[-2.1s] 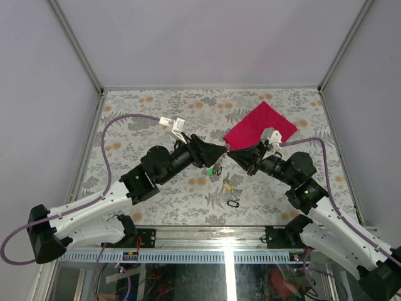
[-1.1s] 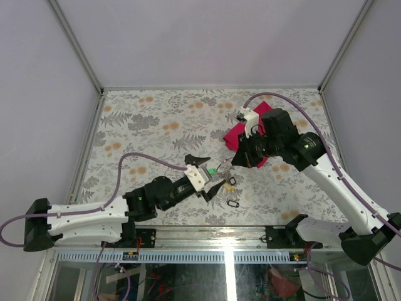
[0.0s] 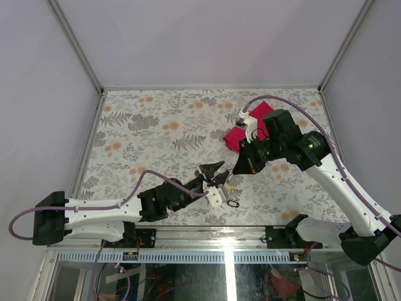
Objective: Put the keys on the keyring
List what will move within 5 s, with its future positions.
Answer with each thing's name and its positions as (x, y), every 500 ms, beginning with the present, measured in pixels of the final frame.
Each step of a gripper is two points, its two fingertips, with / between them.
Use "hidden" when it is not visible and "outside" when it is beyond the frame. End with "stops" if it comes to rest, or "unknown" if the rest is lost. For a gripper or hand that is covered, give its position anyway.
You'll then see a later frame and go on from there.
metal keyring with black-tagged key: (226, 177) (229, 179) (230, 180) (222, 169) (214, 166) (195, 162) (189, 162) stops
robot's left gripper: (225, 163)/(229, 172) (230, 168)/(232, 172) (231, 170)/(231, 171) (224, 161)/(225, 162) (209, 146)/(210, 147) (190, 143)/(191, 144) (192, 150)/(193, 150) (186, 148)/(187, 148) (182, 146)/(183, 146) stops
robot's right gripper: (234, 172)/(234, 172) (233, 172)/(233, 172) (233, 171)/(235, 169) (242, 161)/(248, 155) (240, 162)/(249, 158) (236, 173)/(245, 171) (234, 181)/(243, 180) (228, 184)/(234, 183) (226, 182)/(231, 182) (223, 180)/(228, 180) (223, 180)/(227, 180)

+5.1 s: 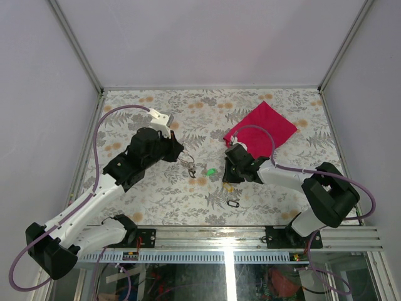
metal keyring with black-tagged key: (187, 162) (187, 161) (188, 161) (204, 166) (216, 170) (213, 171) (209, 169) (207, 167) (206, 166) (206, 166) (209, 166)
key with yellow tag: (227, 185) (227, 184) hidden (229, 165) (227, 164) (231, 163) (235, 175) (237, 185) stops
robot's left gripper: (182, 146)/(183, 146) (182, 146)/(183, 146) (185, 145)/(186, 145) (204, 152)/(205, 153) (217, 156)/(218, 157) (216, 159)/(217, 160) (212, 155)/(213, 157) (204, 153)/(205, 154) (205, 154)/(206, 156) (210, 156)/(211, 157) (212, 154)/(213, 155)
robot's right gripper: (224, 180)/(225, 180) (225, 178)/(225, 178) (225, 164)/(225, 164) (230, 160)/(230, 160) (227, 159)/(227, 159) (232, 159)/(232, 159) (234, 172)/(234, 172) (235, 186)/(238, 184) (234, 160)/(241, 158) (230, 145)/(236, 146) (218, 147)/(224, 149)

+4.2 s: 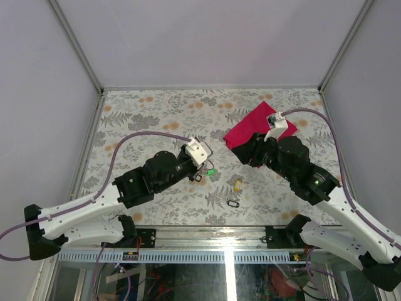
metal keyring with black-tagged key: (205, 167) (208, 166) (211, 165) (214, 164) (215, 163) (216, 162) (214, 160) (214, 162) (214, 163) (213, 161) (212, 160)
robot's left gripper: (208, 155)/(209, 156) (211, 155)/(211, 156) (213, 155)/(214, 156) (213, 155)/(214, 156) (212, 153)/(214, 156) (208, 147)/(216, 157) (208, 145)/(217, 156) (210, 144)/(218, 154) (214, 146)/(218, 152) (216, 150)/(217, 151) (216, 150)/(218, 152)
robot's right gripper: (233, 149)/(240, 148) (225, 144)/(231, 146) (215, 148)/(221, 150) (214, 150)/(217, 151) (214, 150)/(214, 150) (220, 143)/(220, 143) (219, 146)/(219, 146) stops

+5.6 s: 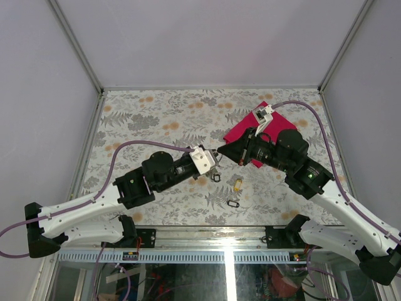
metal keyring with black-tagged key: (214, 162) (212, 160) (211, 159) (207, 160) (204, 165) stops
robot's left gripper: (216, 150)/(218, 153) (216, 150)/(217, 152) (214, 148)/(215, 150) (209, 149)/(210, 150) (207, 153)/(209, 154) stops
robot's right gripper: (219, 149)/(219, 149) (219, 148)/(219, 148) (223, 147)/(226, 145) (241, 157)/(247, 156) (240, 182)/(248, 182) (242, 183)/(247, 183) (240, 181)/(243, 180) (242, 179)/(242, 179) (241, 164)/(241, 164) (239, 161)/(243, 159) (238, 171)/(244, 169)

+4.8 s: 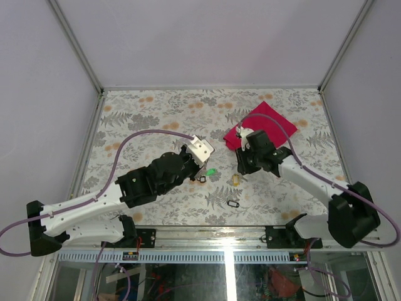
key with yellow tag: (237, 179) (237, 179) (237, 179) (236, 180) (236, 180) (234, 173) (233, 167) (229, 165) (218, 168) (216, 165) (215, 164)
robot's right gripper: (239, 170)/(244, 168) (235, 171)/(240, 170) (234, 174)/(239, 173) (235, 176)/(236, 176) (234, 176)/(237, 176) (236, 176)/(236, 176) (235, 160)/(235, 160) (232, 159)/(232, 159) (220, 168)/(220, 168) (219, 161)/(219, 161) (217, 159)/(217, 159)

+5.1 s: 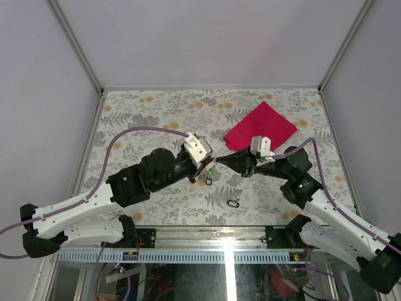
key with yellow tag: (215, 164) (215, 163) (216, 163) (216, 162) (217, 160) (219, 156) stops
robot's right gripper: (217, 159)/(217, 159) (217, 158)/(217, 158) (217, 157)/(217, 157) (218, 156)/(218, 156) (218, 154)/(218, 154) (221, 149)/(221, 149) (223, 149)/(223, 149) (225, 152)/(225, 152) (223, 151)/(223, 151) stops

